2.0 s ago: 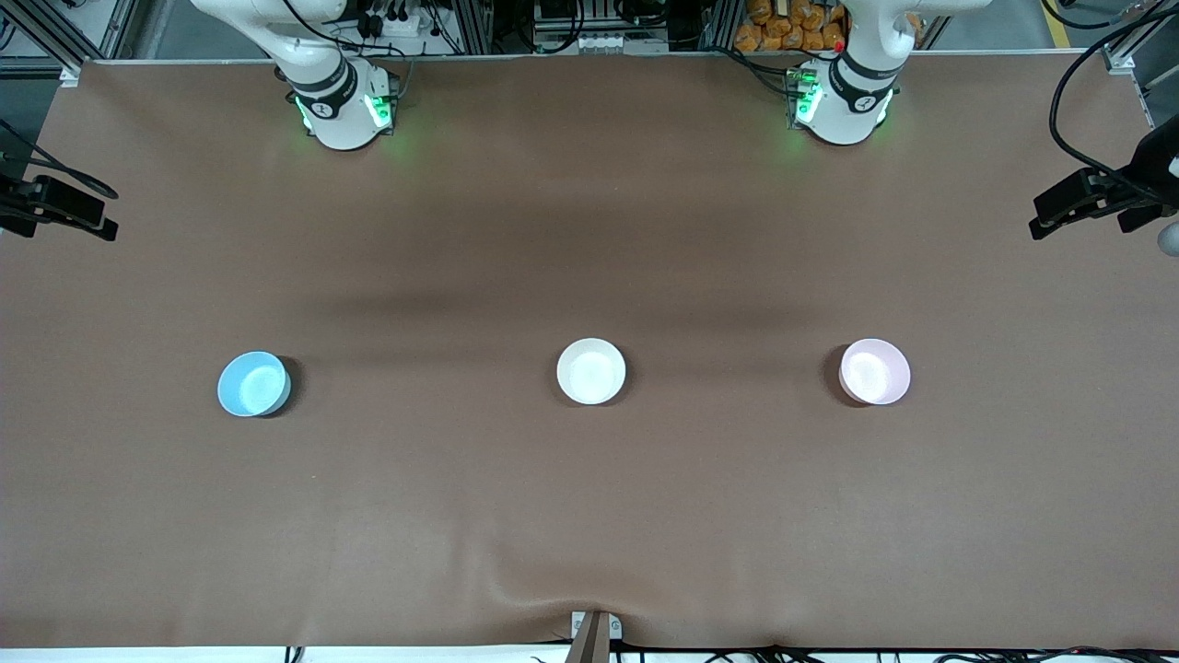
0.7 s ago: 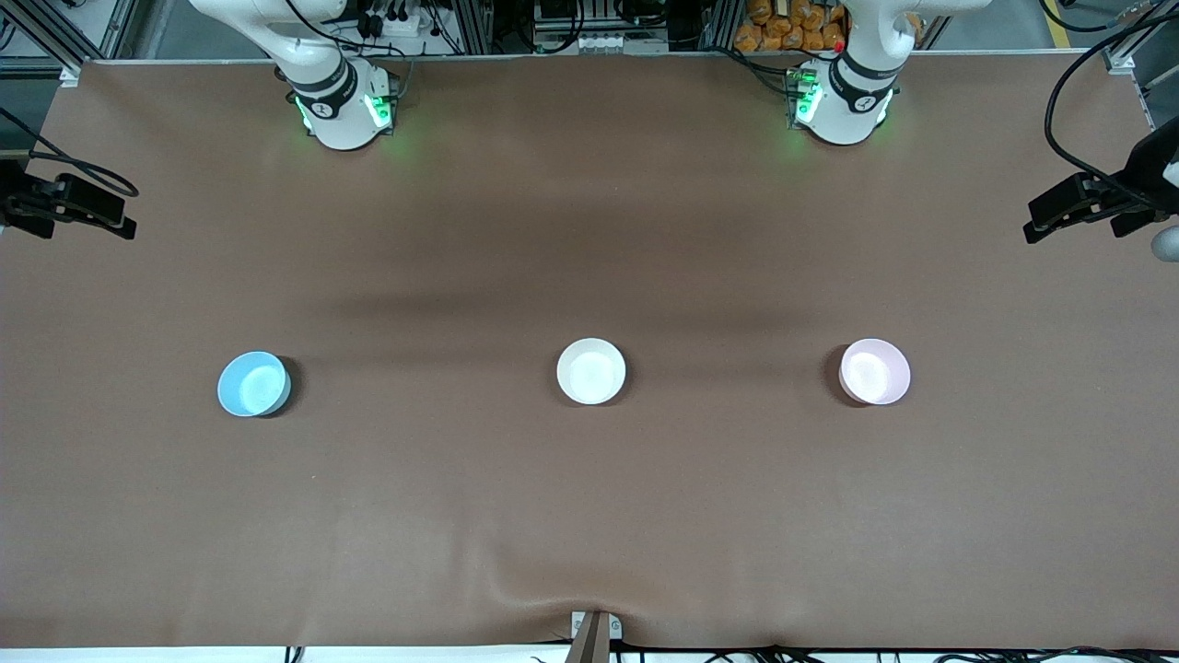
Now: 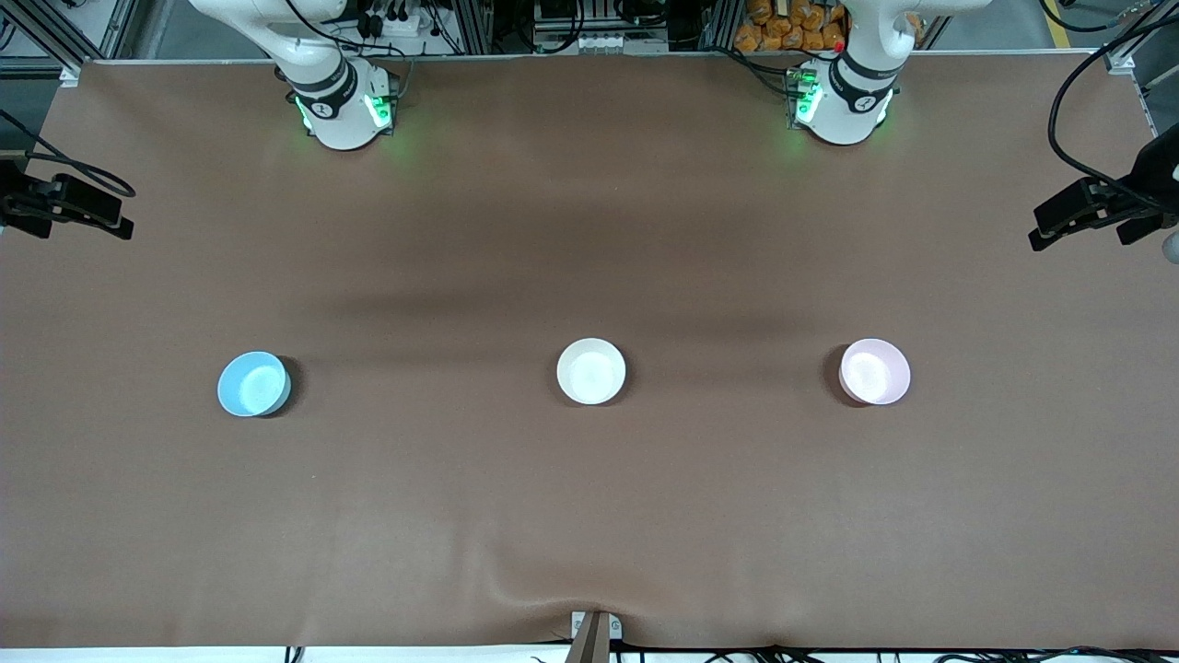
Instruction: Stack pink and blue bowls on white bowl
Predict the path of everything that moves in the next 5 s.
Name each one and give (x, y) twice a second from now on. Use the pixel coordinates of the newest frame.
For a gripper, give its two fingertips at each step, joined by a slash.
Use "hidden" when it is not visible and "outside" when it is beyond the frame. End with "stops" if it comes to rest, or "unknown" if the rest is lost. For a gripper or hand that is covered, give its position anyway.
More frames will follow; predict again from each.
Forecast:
robot's left gripper: (1036, 245)/(1117, 238) (1040, 253)/(1121, 245) (1044, 274)/(1123, 266) (1020, 315)/(1095, 307) (979, 357)/(1047, 350) (938, 364)/(999, 358) (906, 374)/(960, 368) (880, 389)/(930, 384) (880, 386)/(928, 381) (878, 377)/(915, 373) (889, 377)/(892, 377)

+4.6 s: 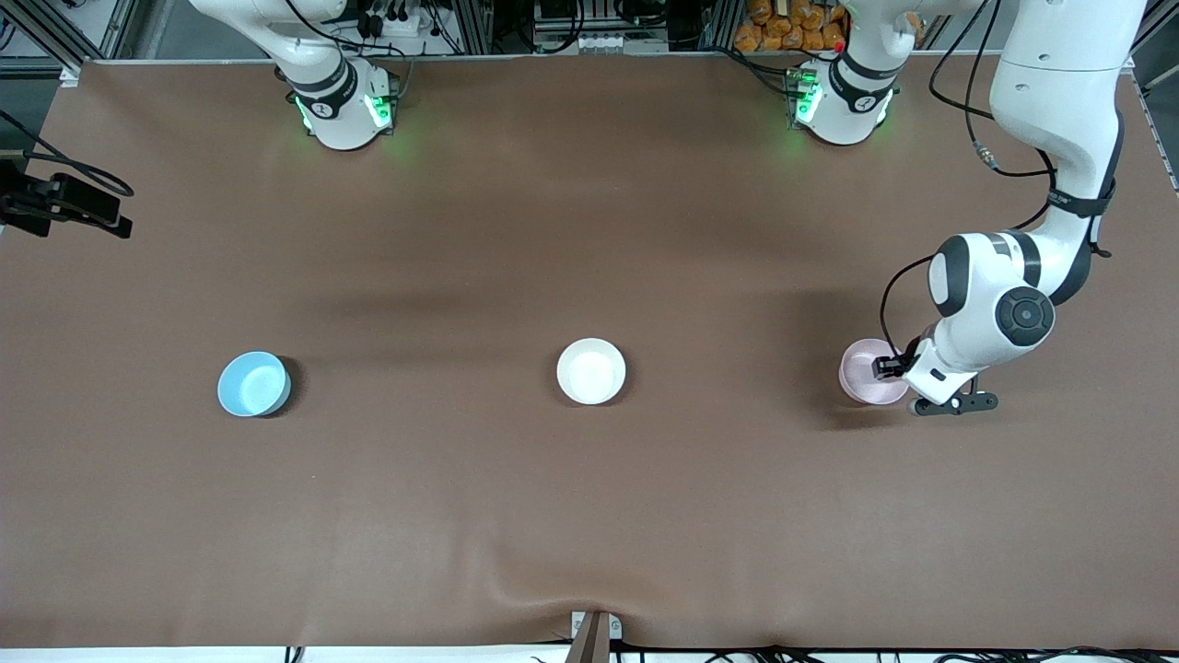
pink bowl: (875, 372) (854, 377) (830, 385) (797, 398) (766, 403) (720, 401) (663, 389) (618, 368) (591, 352) (591, 353) (591, 365)
robot's left gripper: (880, 376)/(909, 373) (889, 378)/(891, 378) (859, 389)/(860, 389) (827, 402)/(828, 402) (794, 405)/(796, 405) (749, 400)/(750, 400) (688, 386)/(689, 385) (638, 361)/(639, 361) (618, 348)/(620, 347) (618, 348)/(620, 348) (621, 359)/(622, 358)
robot's right gripper: (51, 229)/(126, 230) (51, 229)/(126, 230) (49, 232)/(123, 235) (88, 264)/(156, 267) (104, 294)/(167, 299) (100, 315)/(161, 322) (112, 330)/(170, 339) (137, 339)/(190, 349) (156, 357)/(205, 367) (167, 373)/(214, 382) (184, 378)/(230, 386)

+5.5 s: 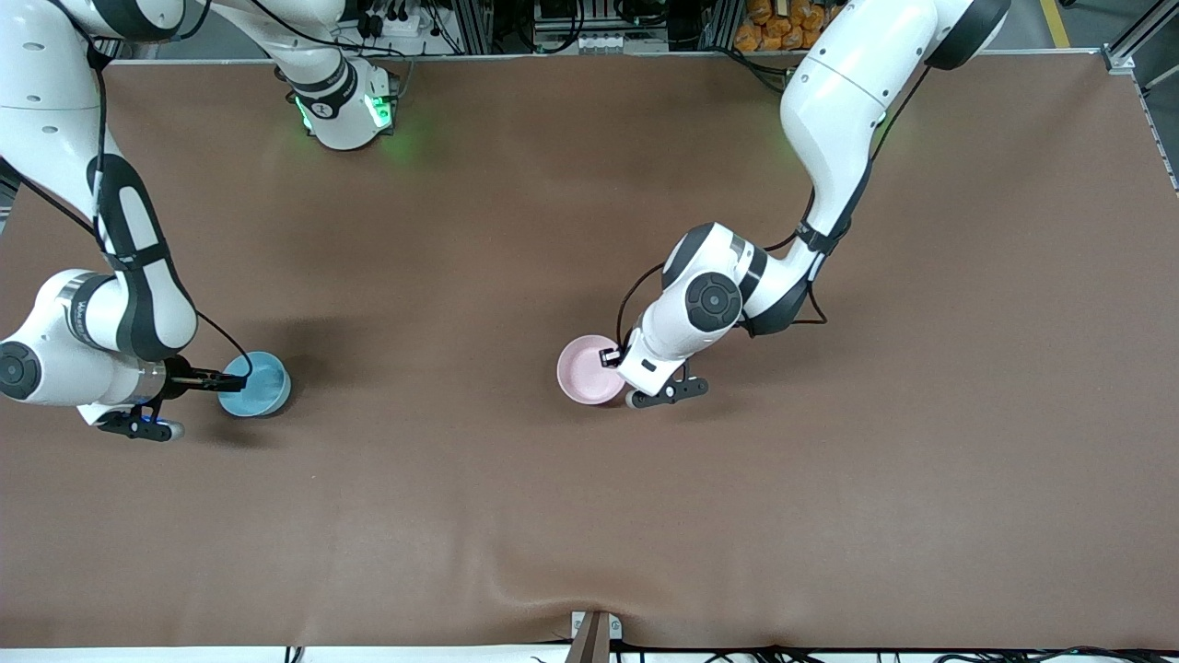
blue bowl: (254, 385) (254, 385) (245, 388) (283, 377) (378, 371) (479, 369) (556, 364) (574, 367) (584, 367) stops
robot's left gripper: (618, 363)/(621, 362) (600, 378)/(630, 372) (787, 373)/(847, 360) (926, 316)/(992, 305) (983, 267)/(1052, 256) (989, 252)/(1061, 242) (1003, 257)/(1074, 245) (1005, 256)/(1077, 245) (1008, 257)/(1079, 245) (1000, 266)/(1070, 254) (998, 266)/(1069, 254)
robot's right gripper: (198, 374)/(240, 382) (219, 377)/(228, 378) (215, 381)/(216, 381) (252, 367)/(253, 368) (351, 357)/(352, 357) (466, 349)/(467, 350) (538, 344)/(539, 344) (551, 342)/(552, 343) (563, 344)/(564, 345) (567, 343)/(569, 345) (534, 348)/(558, 370)

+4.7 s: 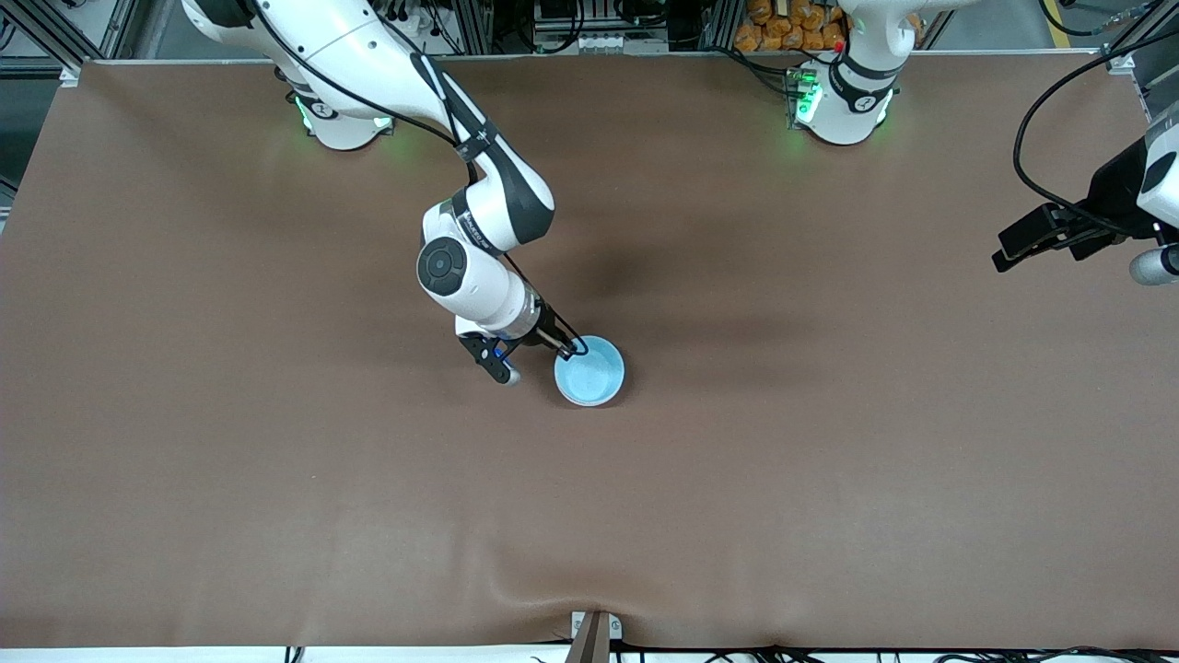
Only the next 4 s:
robot's right gripper: (565, 342)/(572, 348) (480, 349)/(515, 376) (297, 350)/(342, 368) (174, 310)/(230, 316) (101, 255)/(168, 259) (68, 232)/(140, 232) stops

